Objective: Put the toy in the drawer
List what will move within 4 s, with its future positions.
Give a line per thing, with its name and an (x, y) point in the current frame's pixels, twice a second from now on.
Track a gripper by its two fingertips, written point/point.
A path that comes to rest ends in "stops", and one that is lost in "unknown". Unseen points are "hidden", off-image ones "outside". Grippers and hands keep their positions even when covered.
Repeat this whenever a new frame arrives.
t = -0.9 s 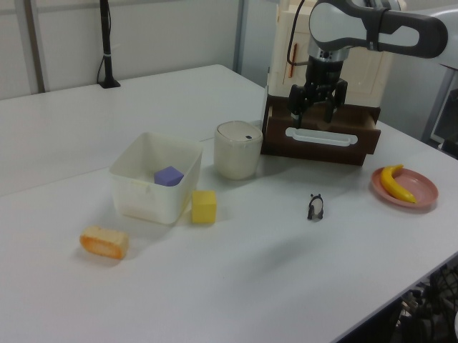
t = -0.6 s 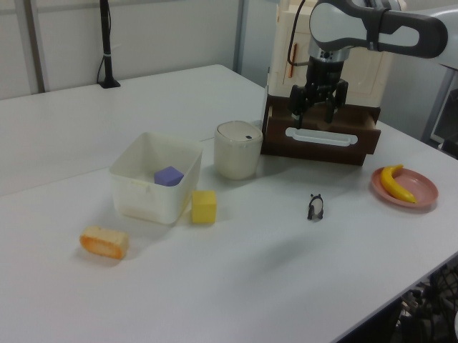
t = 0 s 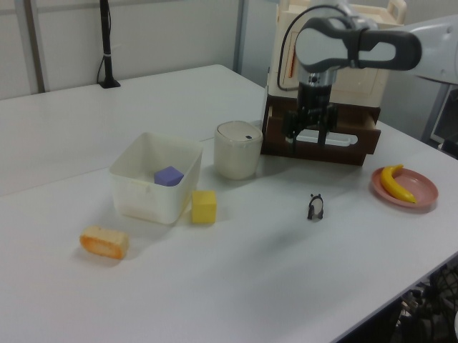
black and white panda toy: (316, 207) (316, 207) (316, 207) (316, 207) (320, 188) (319, 140) (319, 102) (321, 123) (321, 122)
gripper: (320, 145)/(293, 150) (325, 172)/(295, 176) (332, 196)/(303, 197) (327, 207)/(306, 208) (325, 194)/(313, 195) (324, 141)/(312, 142) (324, 98)/(313, 98) (336, 91)/(311, 94) (315, 105)/(287, 107)

